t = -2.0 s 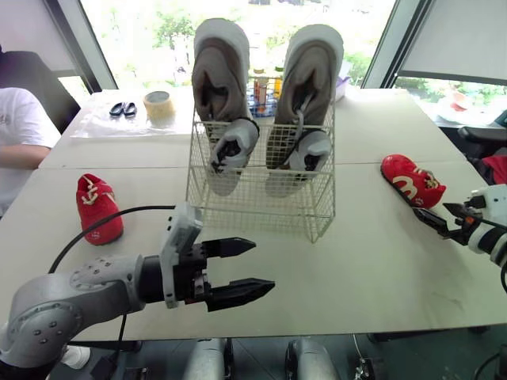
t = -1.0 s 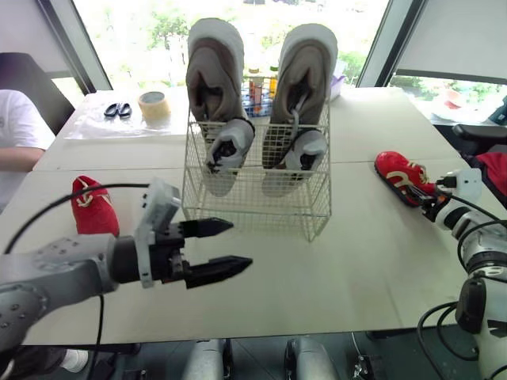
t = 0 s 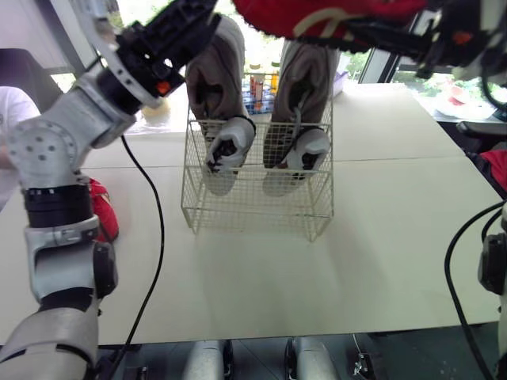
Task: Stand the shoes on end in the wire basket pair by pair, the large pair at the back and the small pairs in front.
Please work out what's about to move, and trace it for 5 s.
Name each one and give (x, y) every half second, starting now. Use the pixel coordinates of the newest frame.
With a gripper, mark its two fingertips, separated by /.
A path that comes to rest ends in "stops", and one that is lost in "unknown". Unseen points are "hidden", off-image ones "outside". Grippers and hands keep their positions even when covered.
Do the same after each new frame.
small red shoe: (326, 11) (284, 57) (264, 57) (226, 20) (226, 17) (255, 28) (304, 51) (324, 91) (303, 155) (285, 185) (267, 189)
left gripper: (220, 16)/(217, 0) (239, 36)/(228, 39) (225, 54)/(218, 56) (210, 9)/(206, 14) (211, 8)/(207, 13) (236, 27)/(231, 31) (243, 70)/(231, 72) (239, 121)/(222, 121) (219, 185)/(200, 179) (208, 209)/(190, 202) (201, 204)/(184, 197)
right gripper: (342, 24)/(349, 0) (314, 80)/(337, 33) (343, 37)/(357, 21) (366, 0)/(372, 0) (315, 0)/(337, 0) (313, 0)/(330, 0) (347, 18)/(358, 8) (354, 60)/(360, 44) (321, 139)/(326, 121) (297, 181)/(304, 149) (299, 183)/(307, 143)

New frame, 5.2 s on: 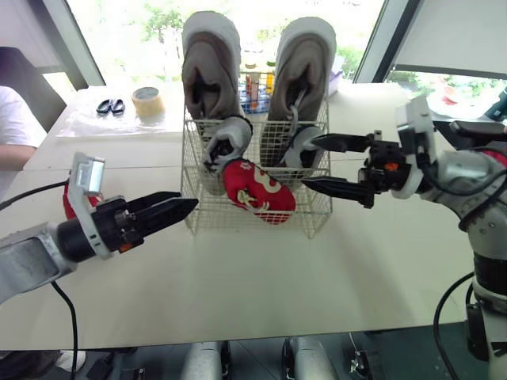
small red shoe: (260, 190) (261, 190) (259, 190) (259, 189) (274, 186) (295, 182) (304, 185) (311, 184) (314, 185) stops
left gripper: (199, 201)/(181, 194) (156, 188)/(134, 178) (161, 172)/(139, 164) (209, 219)/(193, 188) (236, 218)/(220, 188) (249, 218)/(234, 189) (235, 214)/(224, 188) (217, 207)/(205, 183) (145, 166)/(127, 155) (79, 187)/(72, 180) (85, 194)/(80, 189)
right gripper: (301, 181)/(310, 141) (246, 204)/(260, 162) (244, 196)/(261, 157) (248, 191)/(265, 161) (278, 177)/(285, 167) (304, 177)/(323, 165) (316, 192)/(349, 174) (351, 196)/(378, 168) (427, 151)/(426, 99) (365, 223)/(334, 155) (361, 226)/(334, 160)

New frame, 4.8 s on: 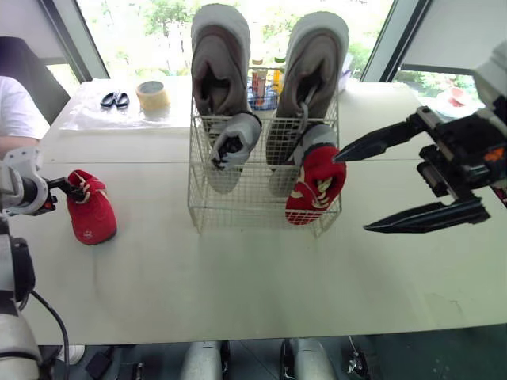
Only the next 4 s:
small red shoe: (91, 207) (88, 205) (103, 36) (184, 85) (203, 142) (204, 148) (208, 152) (210, 162) (213, 177)
left gripper: (84, 196)/(78, 189) (87, 192)/(83, 188) (78, 20)/(73, 16) (168, 83)/(163, 78) (191, 138)/(186, 133) (192, 145)/(187, 139) (196, 148)/(192, 143) (201, 155)/(196, 152) (208, 187)/(190, 180)
right gripper: (363, 228)/(332, 160) (357, 223)/(336, 159) (346, 170)/(337, 125) (350, 166)/(342, 124) (347, 174)/(340, 134) (344, 170)/(338, 130) (339, 192)/(329, 150) (335, 212)/(323, 166) (334, 214)/(324, 168)

